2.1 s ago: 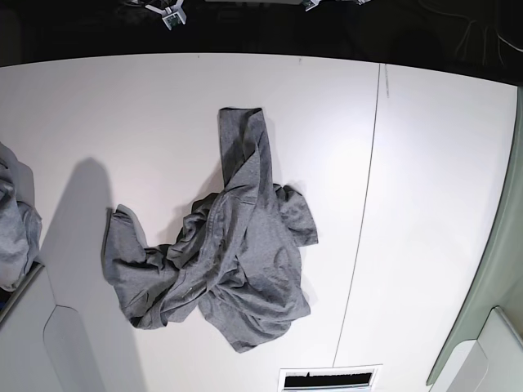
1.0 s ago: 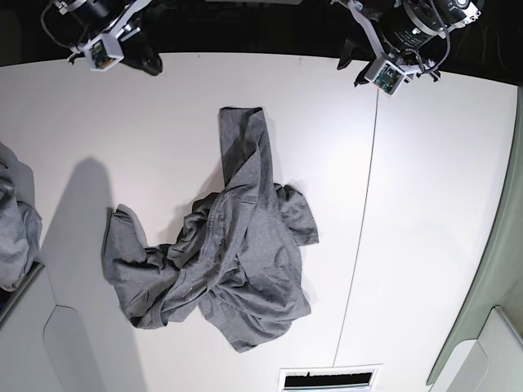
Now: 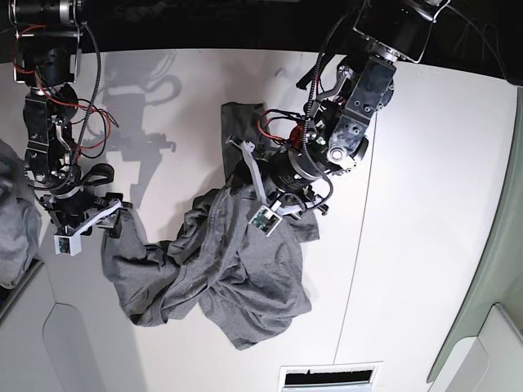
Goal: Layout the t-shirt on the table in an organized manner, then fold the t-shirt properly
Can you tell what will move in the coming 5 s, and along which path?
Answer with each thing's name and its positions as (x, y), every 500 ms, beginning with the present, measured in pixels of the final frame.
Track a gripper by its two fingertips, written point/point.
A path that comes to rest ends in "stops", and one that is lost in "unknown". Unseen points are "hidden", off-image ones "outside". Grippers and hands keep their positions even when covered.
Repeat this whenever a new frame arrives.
grey t-shirt: (224, 247) (220, 244) (216, 240) (226, 230) (257, 212) (157, 162) (166, 162) (172, 158) stops
robot's left gripper: (245, 209)/(220, 191) (230, 189)/(228, 188) (239, 223)/(237, 221) (307, 321)/(305, 320) outside (39, 282)/(38, 280) (52, 243)/(44, 206) (168, 273)/(149, 245) (214, 247)/(194, 226) (213, 254)/(193, 235) (221, 273)/(220, 273)
robot's right gripper: (119, 240)/(95, 238) (131, 235)/(130, 235) (113, 217)/(111, 217) (117, 113)/(116, 113) (160, 41)/(159, 42) (167, 48)/(165, 48) (170, 68)/(147, 77) (79, 156)/(56, 157) (76, 145)/(43, 145) (73, 141)/(67, 141) (50, 153)/(49, 153)

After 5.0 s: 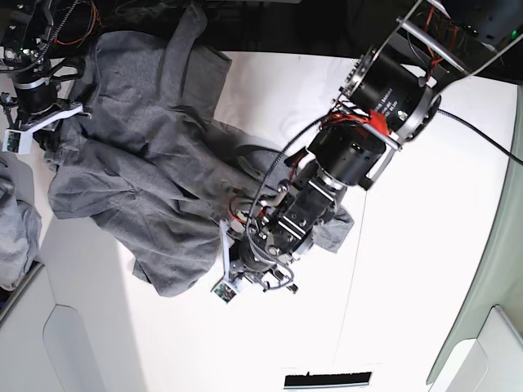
grey t-shirt: (170, 158) (147, 155) (147, 155) (147, 155) (159, 160) (186, 169) (206, 171) (208, 170) (208, 169) (208, 169) (213, 169)
robot's left gripper: (221, 273)/(220, 273) (276, 293)/(275, 293) (311, 252)/(297, 241) (285, 262)/(276, 254) (293, 240)/(290, 237) (406, 228)/(403, 226) (397, 221)/(389, 214) (353, 250)/(344, 242) (326, 261)/(317, 253) (317, 269)/(302, 251) (319, 248)/(318, 247)
robot's right gripper: (50, 153)/(49, 153) (6, 169)/outside (59, 171)/(30, 166) (112, 131)/(112, 131) (126, 113)/(125, 113) (108, 108)/(108, 108) (115, 124)/(115, 124) (125, 184)/(123, 184) (129, 195)/(127, 195) (132, 195)/(130, 195) (137, 189)/(137, 189)

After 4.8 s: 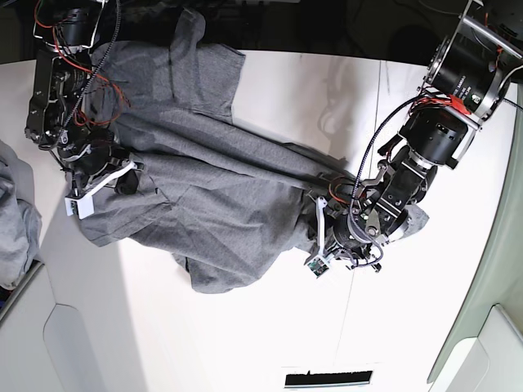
grey t-shirt: (208, 169) (221, 169) (227, 159) (224, 147) (222, 144) (222, 145) (245, 163) (252, 168) (240, 158) (230, 149) (229, 149)
robot's left gripper: (318, 251)/(303, 234) (361, 274)/(359, 273) (369, 224)/(360, 215) (332, 257)/(320, 243) (278, 245)/(259, 228) (267, 228)/(265, 226) (298, 324)/(296, 323) (274, 276)/(272, 274) (241, 193)/(224, 165) (309, 247)/(286, 231) (266, 230)/(244, 214)
robot's right gripper: (135, 195)/(133, 194) (135, 175)/(135, 175) (124, 140)/(123, 139) (110, 131)/(110, 131) (133, 154)/(132, 154) (142, 138)/(134, 137) (144, 151)/(136, 151) (145, 153)/(137, 152) (143, 151)/(135, 150) (142, 154)/(134, 154) (145, 157)/(137, 157)

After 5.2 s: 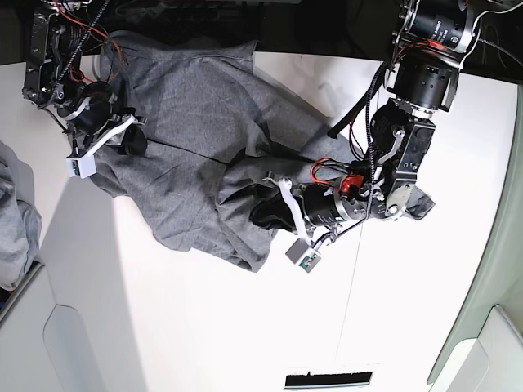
grey t-shirt: (229, 149) (234, 157) (234, 164) (228, 164) (226, 164) (227, 166) (226, 167) (232, 165) (234, 165) (230, 168) (230, 169)
robot's left gripper: (250, 223)/(249, 222) (302, 316)/(301, 316) (319, 352)/(311, 336) (312, 296)/(298, 271) (257, 175)/(242, 149) (258, 149)/(244, 127) (274, 150)/(259, 128) (296, 153)/(282, 131) (312, 156)/(298, 134) (316, 153)/(303, 131) (311, 150)/(299, 126)
robot's right gripper: (144, 155)/(136, 155) (116, 144)/(116, 144) (114, 147)/(104, 147) (161, 156)/(144, 163) (188, 160)/(171, 172) (176, 178)/(158, 188) (165, 180)/(148, 190) (143, 181)/(126, 190) (130, 187)/(129, 187) (89, 254)/(86, 256) (129, 235)/(94, 246)

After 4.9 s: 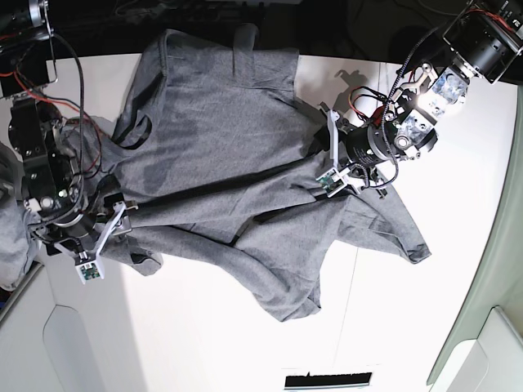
grey t-shirt: (230, 168) (226, 175) (226, 175) (221, 173) (209, 167) (209, 167) (209, 166) (211, 167) (218, 172) (229, 178) (233, 181)
robot's left gripper: (313, 151)/(301, 127) (293, 138)/(282, 113) (287, 140)/(276, 114) (287, 140)/(277, 114) (288, 140)/(277, 115) (277, 188)/(265, 162) (304, 205)/(285, 186) (294, 226)/(292, 224) (332, 275)/(329, 273) (377, 281)/(357, 265) (406, 236)/(387, 220)
robot's right gripper: (118, 245)/(83, 255) (160, 149)/(122, 156) (140, 129)/(115, 128) (105, 122)/(104, 122) (55, 120)/(33, 111) (46, 137)/(25, 125) (74, 154)/(51, 145) (78, 152)/(78, 152) (99, 124)/(99, 124) (95, 125)/(95, 125) (105, 150)/(105, 150)

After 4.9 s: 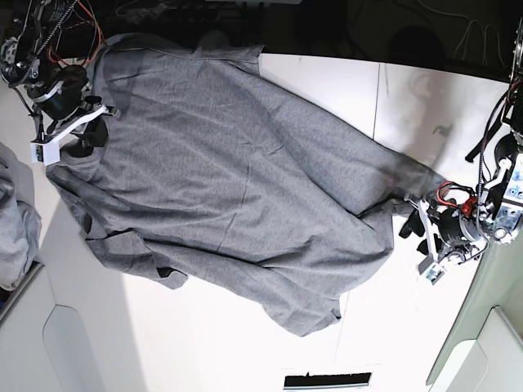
grey t-shirt: (232, 180) (237, 181) (241, 182) (245, 182) (246, 182) (250, 181) (253, 180) (253, 174) (258, 172) stops
robot's left gripper: (410, 248)/(391, 232) (373, 229)/(357, 214) (397, 276)/(396, 275) (425, 275)/(410, 263) (423, 214)/(409, 203) (427, 181)/(413, 169) (402, 137)/(390, 125) (371, 84)/(359, 70) (399, 101)/(385, 87) (400, 141)/(386, 127) (401, 146)/(386, 132)
robot's right gripper: (104, 148)/(104, 148) (106, 150)/(106, 150) (106, 150)/(106, 150) (108, 156)/(108, 156) (149, 199)/(149, 199) (199, 151)/(199, 151) (154, 147)/(154, 147) (130, 154)/(130, 154) (112, 236)/(94, 240) (157, 243)/(139, 247) (140, 254)/(138, 254)

